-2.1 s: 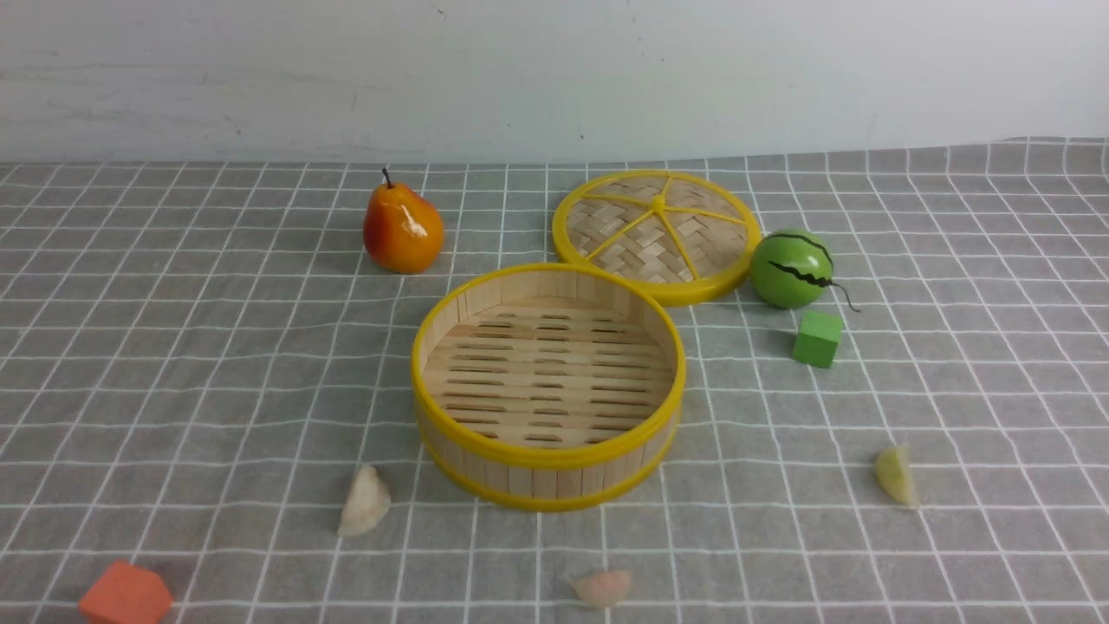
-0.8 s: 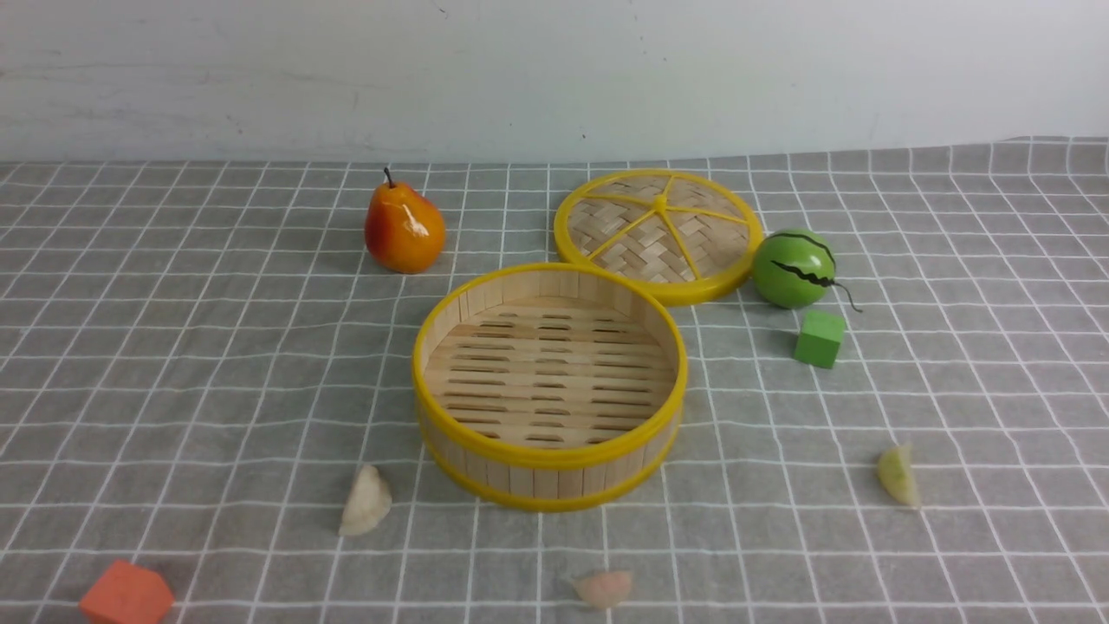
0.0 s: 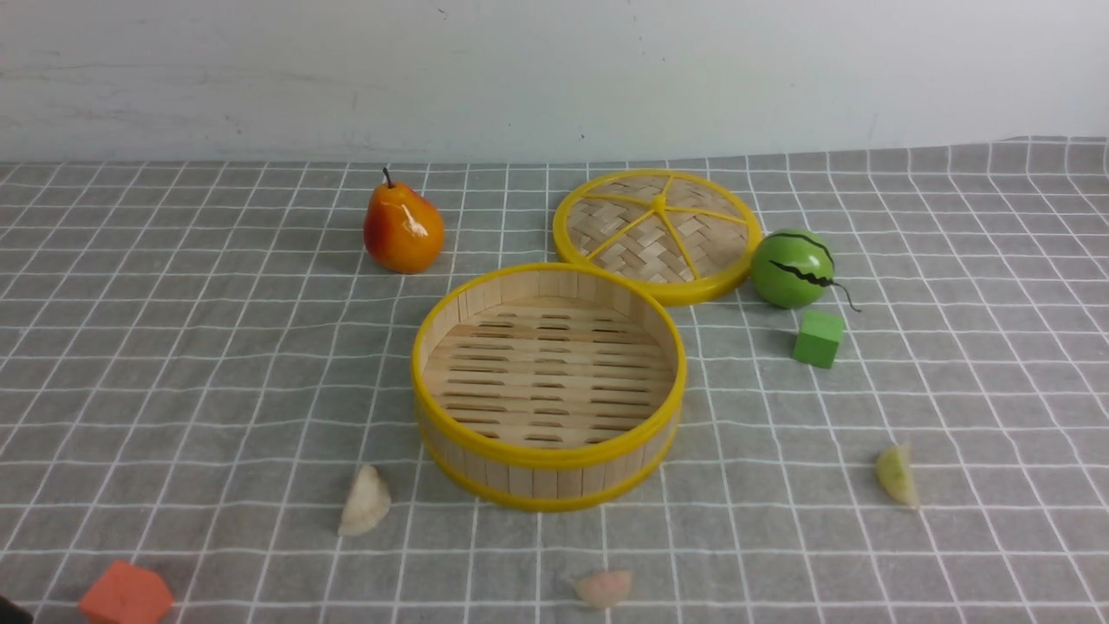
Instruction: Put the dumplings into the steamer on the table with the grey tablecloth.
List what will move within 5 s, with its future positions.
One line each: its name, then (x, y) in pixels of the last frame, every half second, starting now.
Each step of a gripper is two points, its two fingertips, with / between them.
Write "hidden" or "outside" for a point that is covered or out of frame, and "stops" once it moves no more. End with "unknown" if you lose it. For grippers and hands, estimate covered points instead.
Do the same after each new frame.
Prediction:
white dumpling: (366, 501) (366, 501) (366, 501) (366, 501) (366, 501) (366, 501) hidden hidden (511, 352) stops
robot's left gripper: outside (13, 595)/outside (63, 511)/(73, 506) (130, 551)/(130, 551) (285, 486)/(336, 497) (346, 503)/(409, 517) (388, 434)/(421, 440) (515, 329)/(546, 331) (496, 361)/(537, 362) (465, 169)/(530, 171) (399, 123)/(399, 123)
robot's right gripper: outside outside outside (964, 582)/(964, 582) (930, 578)/(932, 577) (930, 578)/(932, 575) (927, 572)/(930, 569) (923, 579)/(927, 574) (949, 552)/(958, 545) (945, 447)/(999, 438) (862, 470)/(918, 464)

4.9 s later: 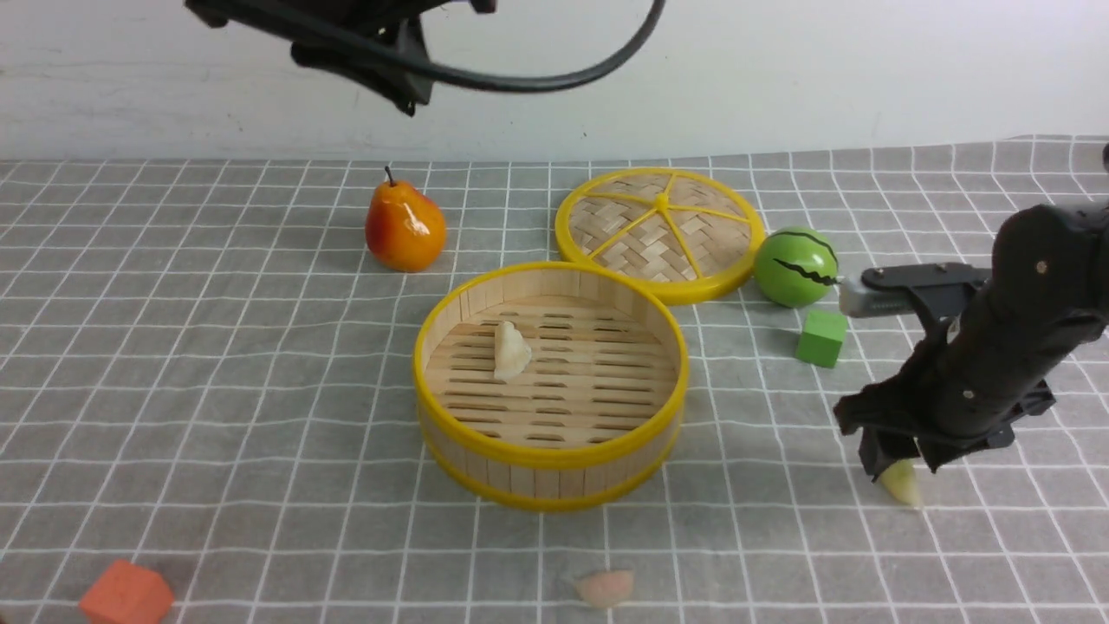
green dumpling: (898, 475) (864, 445) (698, 328) (608, 371) hidden (601, 376) stops
pink dumpling: (603, 588) (603, 588) (603, 588) (603, 588) (603, 588) (603, 588) (603, 588) (603, 588) (601, 572) hidden (561, 406)
robot's left gripper: (418, 92)/(427, 92) (229, 374)/(229, 374) (131, 548)/(131, 548) (133, 611)/(133, 611) (136, 613)/(136, 613) (147, 619)/(149, 620) (147, 618)/(151, 620) (151, 607)/(157, 609) (148, 612)/(155, 615) (148, 610)/(157, 613) (138, 610)/(150, 614)
robot's right gripper: (865, 461)/(922, 455) (874, 468)/(901, 465) (637, 318)/(663, 308) (587, 377)/(618, 366) (606, 412)/(663, 374) (627, 585)/(634, 517) (611, 606)/(611, 568) (610, 610)/(610, 577) (605, 595)/(605, 569) (539, 384)/(556, 367) (544, 406)/(587, 371)

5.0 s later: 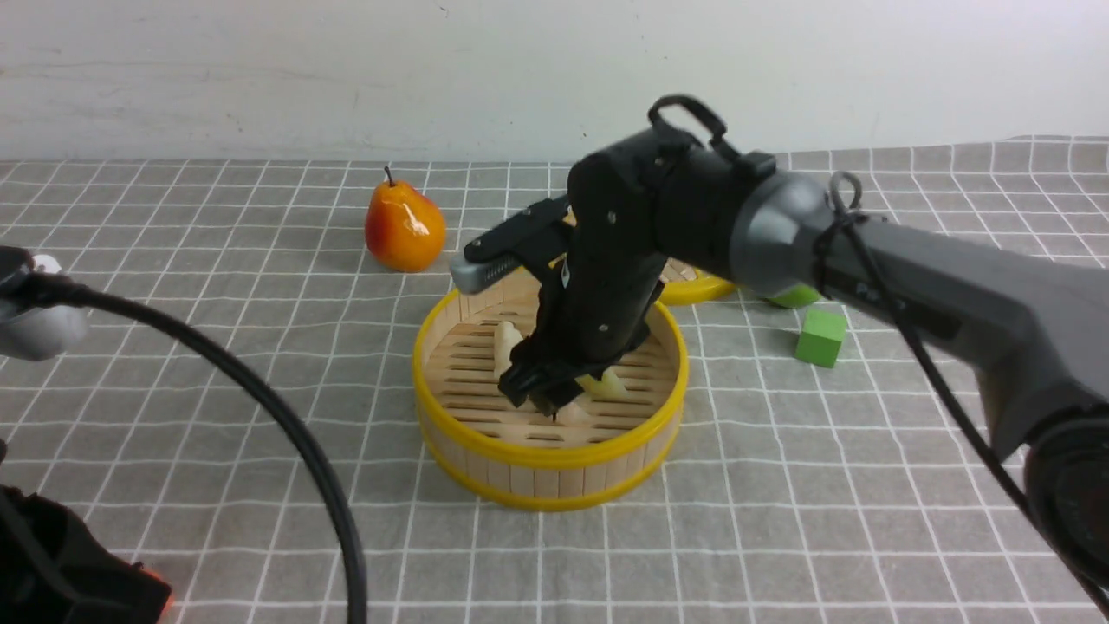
robot's left gripper: (138, 610)/(150, 614) outside outside outside outside outside outside outside outside (52, 581)/(58, 583) outside
robot's right gripper: (544, 406)/(587, 371) (603, 296)/(629, 279) (736, 262)/(738, 260) (955, 272)/(958, 268) (961, 272)/(962, 271) outside outside outside stops

